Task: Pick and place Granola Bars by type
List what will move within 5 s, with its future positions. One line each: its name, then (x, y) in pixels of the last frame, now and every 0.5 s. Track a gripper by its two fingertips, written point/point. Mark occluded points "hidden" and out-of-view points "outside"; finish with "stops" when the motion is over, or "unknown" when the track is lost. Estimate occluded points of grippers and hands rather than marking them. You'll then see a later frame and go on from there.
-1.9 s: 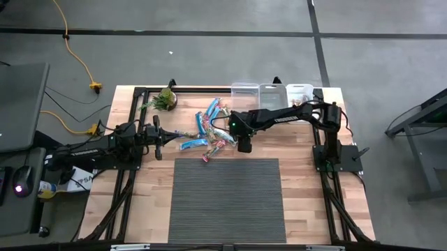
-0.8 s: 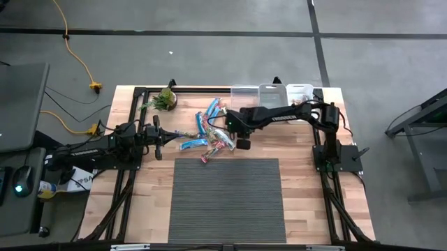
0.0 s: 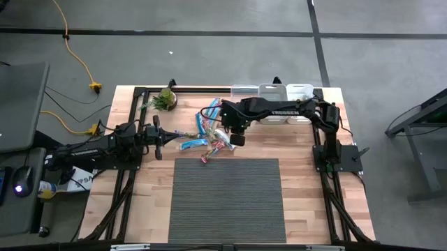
tan and green granola bar: (215, 136) (216, 132) (207, 121) (224, 94) (241, 68) hidden hidden hidden hidden hidden (300, 111)
robot's right gripper: (234, 131)/(234, 128) (226, 139)/(226, 136) (215, 127)/(215, 125) (212, 109)/(212, 106) (244, 77)/(245, 74) (288, 47)/(291, 45) (302, 58)/(305, 57) (295, 86)/(297, 85) (298, 102)/(300, 101) (298, 110)/(300, 110) (296, 110)/(301, 109)

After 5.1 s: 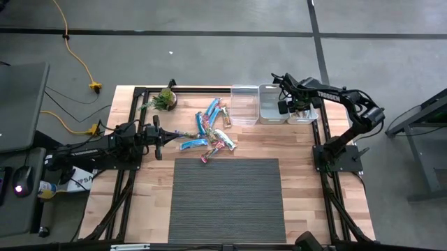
robot's right gripper: (296, 110)/(301, 109) (298, 105)/(303, 104) (291, 91)/(297, 91) (262, 77)/(266, 75) (248, 81)/(249, 76) (239, 98)/(240, 93) (232, 130)/(235, 125) (226, 139)/(230, 134) stops

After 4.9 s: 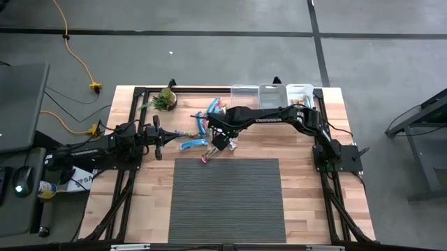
white granola bar: (225, 139) (225, 139) (225, 139) (225, 139) (224, 139) (224, 138) (217, 132) (201, 118) (190, 103) (185, 90) (186, 69)
robot's right gripper: (225, 140)/(232, 133) (228, 146)/(235, 140) (226, 149)/(233, 142) (229, 147)/(233, 143) (230, 145)/(232, 142) (227, 142)/(229, 139) (222, 141)/(224, 138) (205, 127)/(207, 124) (195, 112)/(195, 110) (193, 111)/(191, 108) (191, 85)/(188, 82)

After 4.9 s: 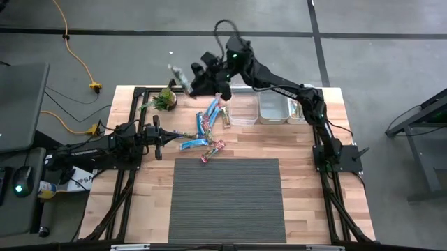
white granola bar: (180, 79) (210, 29) (261, 10) hidden (303, 106) stops
robot's right gripper: (190, 94)/(187, 91) (202, 44)/(202, 38) (266, 21)/(272, 18) (299, 60)/(304, 59) (297, 98)/(301, 97) (295, 107)/(299, 107) (294, 106)/(299, 107) (291, 104)/(299, 104) (264, 80)/(271, 80) (238, 87)/(243, 83) (225, 113)/(228, 109)

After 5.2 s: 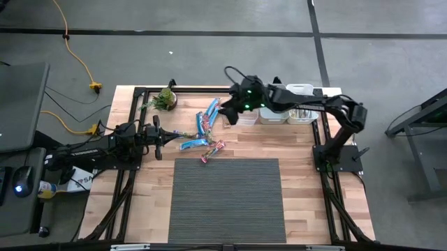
robot's right gripper: (217, 112)/(220, 107) (214, 109)/(216, 102) (213, 107)/(217, 102) (211, 99)/(218, 96) (210, 111)/(217, 108) (216, 114)/(222, 111) (219, 114)/(226, 111) (220, 114)/(226, 111) (218, 115)/(227, 110) stops

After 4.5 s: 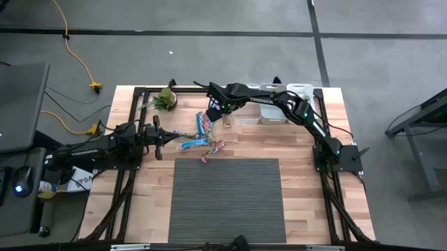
robot's right gripper: (219, 115)/(228, 110) (217, 114)/(226, 109) (218, 120)/(222, 111) (226, 122)/(228, 111) (228, 124)/(227, 114) (230, 124)/(229, 118) (229, 120)/(229, 119) (224, 117)/(224, 117) (219, 118)/(219, 118) (225, 114)/(225, 114) (231, 112)/(231, 112)

